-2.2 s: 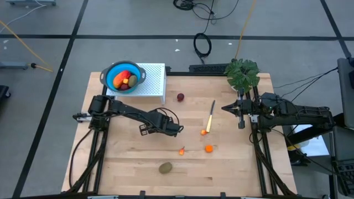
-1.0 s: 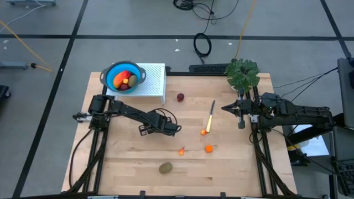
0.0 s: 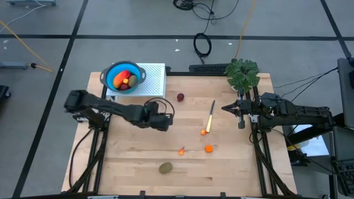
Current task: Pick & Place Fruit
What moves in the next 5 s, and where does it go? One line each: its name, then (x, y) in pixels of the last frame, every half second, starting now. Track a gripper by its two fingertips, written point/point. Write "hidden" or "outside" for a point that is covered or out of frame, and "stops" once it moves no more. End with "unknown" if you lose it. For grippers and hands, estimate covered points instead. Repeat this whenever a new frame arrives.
small yellow-orange fruit: hidden hidden hidden (178, 130) (176, 101) (160, 79) (150, 70) hidden (126, 77) hidden hidden
robot's left gripper: (160, 117)/(164, 117) (176, 106)/(179, 110) (186, 119)/(185, 127) (181, 127)/(180, 134) (181, 97)/(184, 100) (160, 77)/(164, 78) (142, 67)/(147, 68) (131, 69)/(135, 69) (126, 73)/(131, 73) stops
robot's right gripper: (221, 108)/(221, 108) (221, 108)/(221, 108) (221, 108)/(221, 108) (221, 108)/(221, 108) (221, 108)/(221, 108) (221, 108)/(221, 108) (221, 106)/(221, 106) (222, 100)/(222, 100) (223, 97)/(223, 97) stops

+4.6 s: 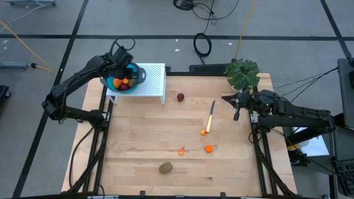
robot's left gripper: (127, 74)/(131, 75) (127, 74)/(131, 75) (127, 75)/(132, 75) (127, 75)/(131, 75) (130, 77)/(134, 78) (127, 76)/(135, 78) (126, 71)/(136, 71) (153, 91)/(159, 96) (169, 123)/(175, 130) (170, 138)/(176, 147) (155, 158)/(161, 166)
robot's right gripper: (221, 97)/(221, 97) (221, 97)/(221, 97) (221, 96)/(221, 96) (221, 96)/(221, 96) (221, 96)/(221, 96) (221, 96)/(221, 96) (221, 96)/(221, 96) (221, 97)/(221, 97) (219, 107)/(219, 107) (213, 115)/(213, 115) (212, 115)/(212, 115)

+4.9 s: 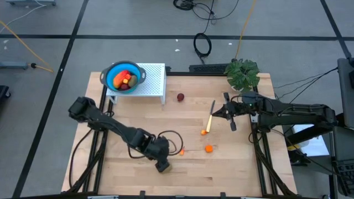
brown kiwi: (165, 167) (165, 167) (165, 167) (165, 167) (165, 167) hidden hidden (167, 161) (172, 132) (174, 100) (171, 81)
robot's left gripper: (160, 156)/(165, 164) (152, 164)/(159, 172) (156, 167)/(161, 176) (160, 161)/(166, 169) (163, 163)/(170, 170) (162, 164)/(169, 172) (161, 167)/(167, 175) (165, 163)/(169, 168) (176, 132)/(180, 136) (178, 95)/(183, 97) (167, 73)/(173, 76)
robot's right gripper: (212, 115)/(212, 115) (213, 114)/(213, 114) (219, 115)/(219, 115) stops

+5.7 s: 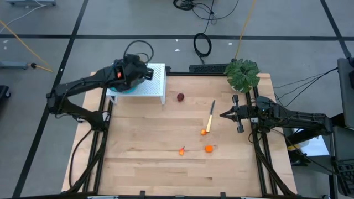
robot's left gripper: (136, 61)/(144, 63) (120, 68)/(127, 67) (123, 67)/(129, 64) (125, 71)/(130, 67) (124, 71)/(131, 67) (123, 69)/(133, 63) (145, 71)/(155, 70) (151, 90)/(160, 96) (158, 100)/(161, 104) (151, 106)/(151, 106) (142, 113)/(142, 113)
robot's right gripper: (220, 116)/(220, 116) (219, 111)/(219, 111) (219, 111)/(219, 111) (219, 111)/(219, 111) (219, 111)/(219, 111) (219, 111)/(219, 111) (219, 111)/(219, 111) (218, 114)/(218, 114) (213, 114)/(213, 114) (204, 110)/(204, 110) (190, 105)/(190, 103)

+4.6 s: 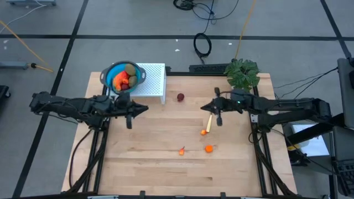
dark red plum: (180, 97) (180, 97) (180, 97) (180, 97) (180, 97) (180, 97) (181, 98) (186, 99) (186, 100) (185, 101) (184, 103)
robot's left gripper: (149, 107)/(149, 107) (141, 113)/(141, 114) (135, 118)/(135, 119) (135, 119)/(135, 119) (136, 115)/(136, 116) stops
robot's right gripper: (201, 108)/(201, 108) (187, 105)/(187, 102) (180, 106)/(180, 98) (182, 103)/(181, 92) (180, 102)/(179, 92) (181, 103)/(179, 93) (178, 103)/(176, 93) (185, 107)/(184, 98) (187, 106)/(186, 97) (185, 106)/(185, 98) (185, 108)/(184, 102)

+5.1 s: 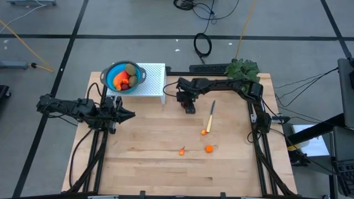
dark red plum: (184, 104) (181, 107) (177, 102) (175, 101) (174, 109) (174, 109) (175, 107) (171, 109) (164, 110) (160, 111) (160, 113)
robot's left gripper: (136, 114)/(135, 115) (136, 117)/(136, 118) (136, 119)/(136, 119) (136, 118)/(136, 119) (136, 118)/(136, 119) (136, 120)/(136, 120) (136, 121)/(136, 122) (136, 117)/(136, 118) (137, 104)/(137, 104) (149, 106)/(149, 106) (156, 112)/(156, 114)
robot's right gripper: (184, 108)/(184, 102) (181, 112)/(180, 106) (177, 106)/(175, 100) (175, 106)/(172, 98) (175, 114)/(171, 106) (175, 114)/(171, 106) (177, 112)/(172, 105) (171, 115)/(169, 108) (164, 115)/(162, 107) (160, 116)/(158, 108) (161, 118)/(158, 109)

